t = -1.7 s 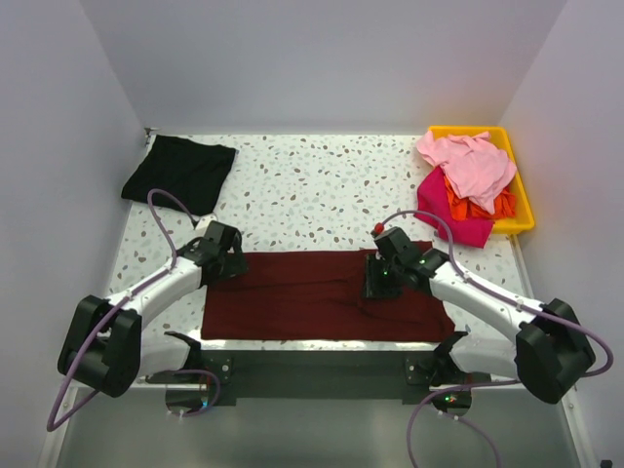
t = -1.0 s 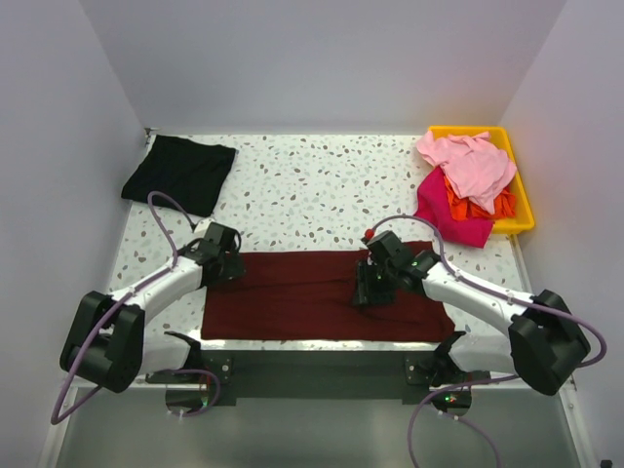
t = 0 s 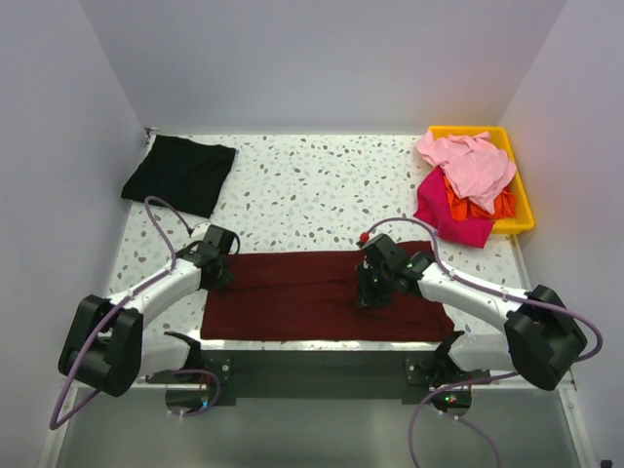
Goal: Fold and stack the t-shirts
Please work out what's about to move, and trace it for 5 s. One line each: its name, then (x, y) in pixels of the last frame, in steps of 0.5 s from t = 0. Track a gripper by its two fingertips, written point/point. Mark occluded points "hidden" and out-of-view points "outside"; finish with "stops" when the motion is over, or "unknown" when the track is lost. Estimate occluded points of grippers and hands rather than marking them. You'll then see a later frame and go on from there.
maroon t-shirt: (327, 295) (326, 296) (326, 296) (326, 296) (326, 296) (325, 297) (324, 299) (323, 302) (323, 302) (326, 297) (321, 282)
robot's left gripper: (216, 281)/(221, 280) (216, 282)/(222, 280) (212, 283)/(221, 280) (211, 285)/(219, 282) (211, 285)/(219, 282) (211, 285)/(219, 282) (209, 286)/(217, 282) (194, 288)/(225, 275) (223, 270)/(256, 262) (232, 280)/(264, 274) (226, 286)/(258, 278)
robot's right gripper: (355, 307)/(356, 307) (356, 307)/(358, 307) (350, 310)/(362, 309) (351, 311)/(363, 309) (360, 307)/(360, 307) (366, 313)/(366, 313) (365, 318)/(365, 318) (355, 316)/(374, 311) (384, 277)/(406, 280) (382, 273)/(403, 276) (361, 223)/(382, 227)

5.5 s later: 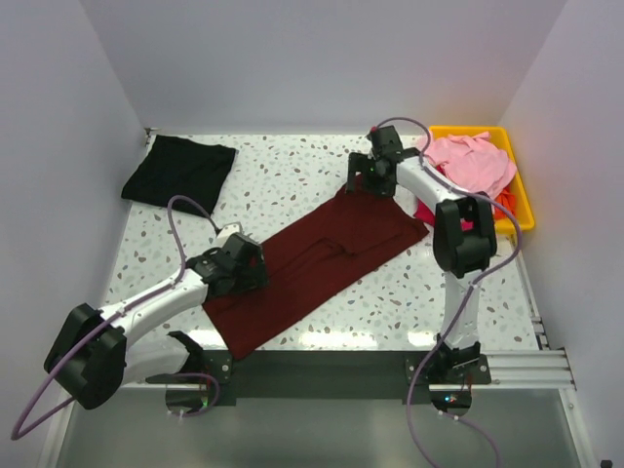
maroon t-shirt: (313, 263) (313, 263) (314, 262) (312, 252) (324, 244) (330, 240) stops
robot's left gripper: (231, 285)/(263, 278) (238, 278)/(271, 275) (239, 287)/(271, 282) (262, 292)/(291, 287) (299, 298)/(327, 296) (317, 289)/(346, 289) (298, 265)/(330, 265) (266, 291)/(298, 292) (265, 307)/(293, 308) (264, 312)/(292, 312) (263, 316)/(289, 317)
robot's right gripper: (347, 191)/(374, 195) (361, 222)/(389, 225) (358, 232)/(385, 235) (344, 199)/(370, 202) (333, 173)/(358, 177) (329, 165)/(354, 170) (341, 166)/(370, 168) (350, 301)/(380, 297) (366, 328)/(387, 328) (367, 330)/(382, 331) (370, 333)/(374, 333)

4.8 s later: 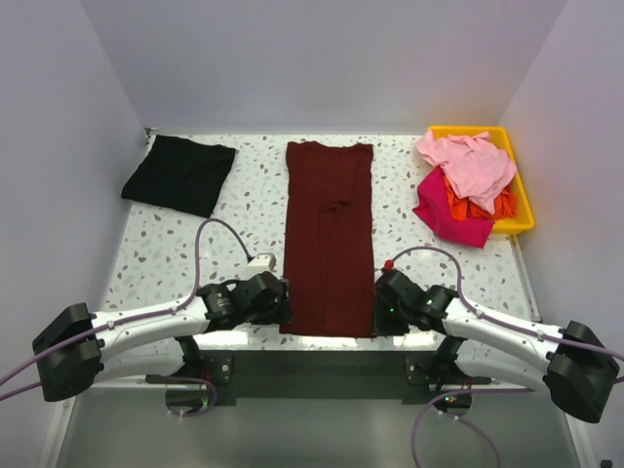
maroon t-shirt: (330, 240) (330, 240) (330, 240) (330, 240) (329, 234) (329, 221) (329, 211) (329, 205) (330, 201) stops
robot's left gripper: (263, 313)/(291, 313) (269, 323)/(288, 324) (279, 326)/(289, 326) (283, 327)/(284, 327) (290, 309)/(290, 309) (291, 276)/(292, 276) (292, 243)/(293, 243) (291, 223)/(291, 223) (294, 206)/(295, 206) (275, 185)/(305, 181) (263, 229)/(292, 227)
robot's right gripper: (370, 332)/(377, 333) (370, 334)/(371, 334) (369, 334)/(370, 334) (369, 333)/(370, 333) (360, 309)/(361, 309) (362, 274)/(364, 274) (358, 236)/(359, 236) (364, 219)/(365, 219) (365, 211)/(366, 211) (360, 185)/(381, 187) (365, 221)/(386, 224)

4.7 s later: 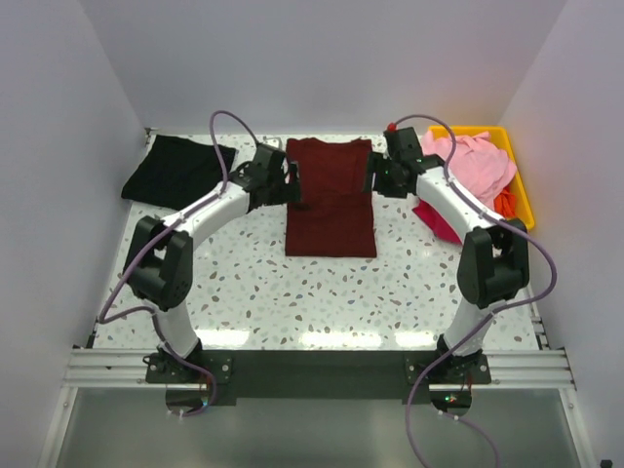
maroon t-shirt: (331, 199) (331, 199) (331, 199) (331, 199) (331, 199) (331, 199) (331, 199) (331, 201) (332, 217) (336, 241) (336, 259)
robot's left gripper: (267, 199)/(298, 196) (265, 241)/(294, 240) (273, 244)/(299, 243) (272, 247)/(296, 246) (272, 248)/(291, 246) (279, 252)/(292, 251) (283, 254)/(290, 254) (287, 254)/(287, 254) (286, 271)/(286, 271) (291, 302)/(291, 302) (296, 326)/(296, 326)
robot's right gripper: (363, 191)/(384, 194) (366, 237)/(385, 240) (367, 246)/(382, 249) (367, 253)/(375, 254) (368, 253)/(374, 255) (367, 254)/(374, 255) (367, 254)/(372, 255) (368, 256)/(368, 256) (370, 275)/(370, 275) (379, 303)/(379, 303) (380, 323)/(380, 323)

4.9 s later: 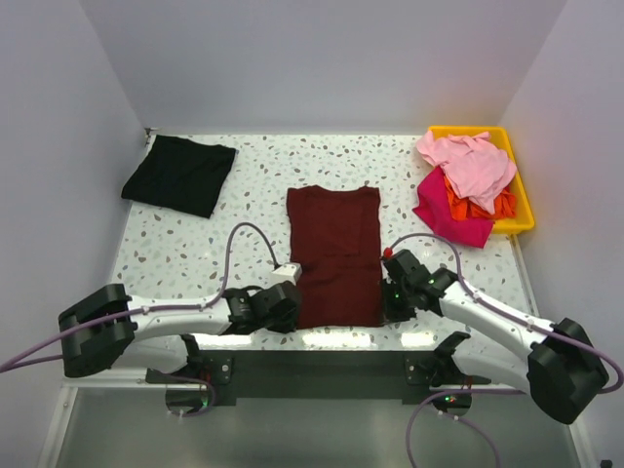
maroon t-shirt: (336, 257) (330, 273) (330, 268) (330, 252) (331, 242) (334, 243) (343, 253) (347, 254) (349, 248) (350, 235) (350, 234)
robot's left gripper: (295, 323)/(295, 323) (292, 342)/(292, 342) (306, 326)/(306, 326) (299, 288)/(299, 288) (297, 267)/(297, 267) (299, 278)/(299, 278) (304, 277)/(304, 277) (302, 254)/(302, 254) (304, 235)/(304, 235) (277, 213)/(307, 210) (279, 229)/(307, 227)
robot's right gripper: (380, 321)/(380, 321) (380, 333)/(380, 333) (376, 305)/(376, 305) (371, 263)/(371, 263) (373, 234)/(373, 234) (389, 247)/(389, 247) (384, 240)/(384, 240) (379, 220)/(379, 220) (377, 203)/(377, 203) (375, 182)/(396, 186) (369, 204)/(389, 206)

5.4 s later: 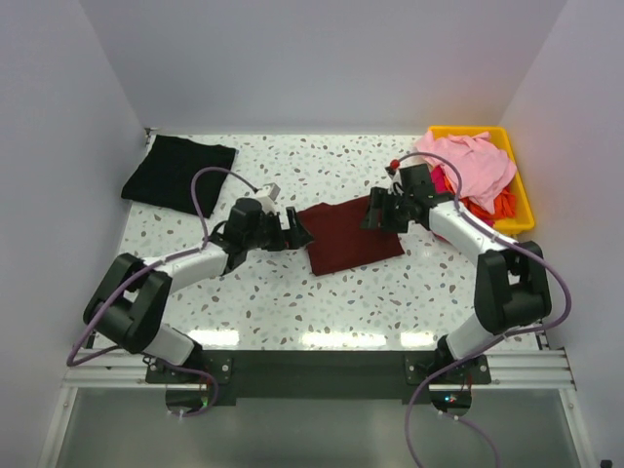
maroon t-shirt: (350, 234) (350, 234) (350, 234) (352, 234) (355, 232) (352, 229) (316, 211) (271, 196) (225, 174) (195, 157) (184, 153)
robot's left gripper: (288, 239)/(312, 238) (300, 248)/(320, 245) (308, 243)/(325, 239) (323, 242)/(339, 239) (337, 239)/(352, 235) (337, 234)/(339, 234) (294, 210)/(296, 210) (256, 190)/(258, 190) (214, 160)/(216, 160) (188, 148)/(190, 148) (172, 147)/(174, 148)
robot's right gripper: (361, 227)/(379, 229) (361, 237)/(379, 240) (362, 239)/(380, 242) (361, 244)/(379, 248) (359, 243)/(376, 247) (358, 244)/(376, 247) (362, 241)/(382, 243) (363, 248)/(382, 249) (360, 253)/(379, 254) (360, 256)/(378, 257) (359, 258)/(377, 260)

